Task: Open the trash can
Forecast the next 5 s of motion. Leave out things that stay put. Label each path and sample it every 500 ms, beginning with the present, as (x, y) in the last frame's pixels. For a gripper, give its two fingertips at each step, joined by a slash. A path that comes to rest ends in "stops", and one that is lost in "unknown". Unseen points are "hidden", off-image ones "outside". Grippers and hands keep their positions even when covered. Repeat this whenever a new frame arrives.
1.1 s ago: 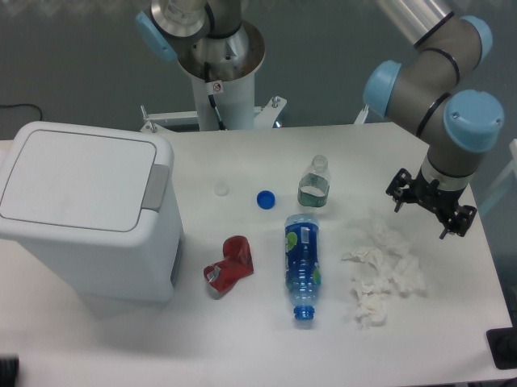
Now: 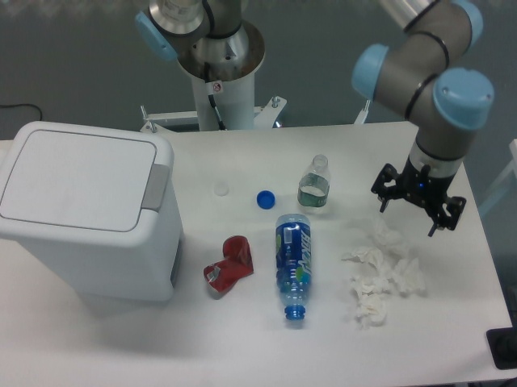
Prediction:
white trash can lid: (78, 180) (78, 180) (78, 180) (78, 180) (78, 180) (78, 180) (78, 180) (78, 180) (78, 180) (67, 172) (24, 144)
blue plastic bottle: (293, 264) (306, 264) (310, 264) (300, 264) (292, 264) (294, 264) (302, 264) (307, 264) (299, 264) stops
gripper: (429, 231)/(385, 210) (402, 229)/(352, 210) (313, 224)/(297, 218) (231, 224)/(231, 224) (181, 209)/(181, 209) (162, 201)/(162, 201) (158, 188)/(158, 188) (160, 190)/(160, 190) stops

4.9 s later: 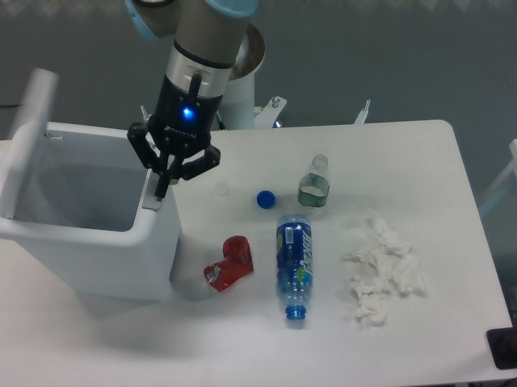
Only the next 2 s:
white trash can lid: (27, 143) (16, 147) stops
blue plastic bottle: (294, 264) (305, 264) (307, 264) (299, 264) (295, 264)
gripper: (161, 193)/(161, 193) (174, 193)/(159, 189) (267, 188)/(209, 176) (353, 204)/(300, 192) (382, 221)/(337, 204)

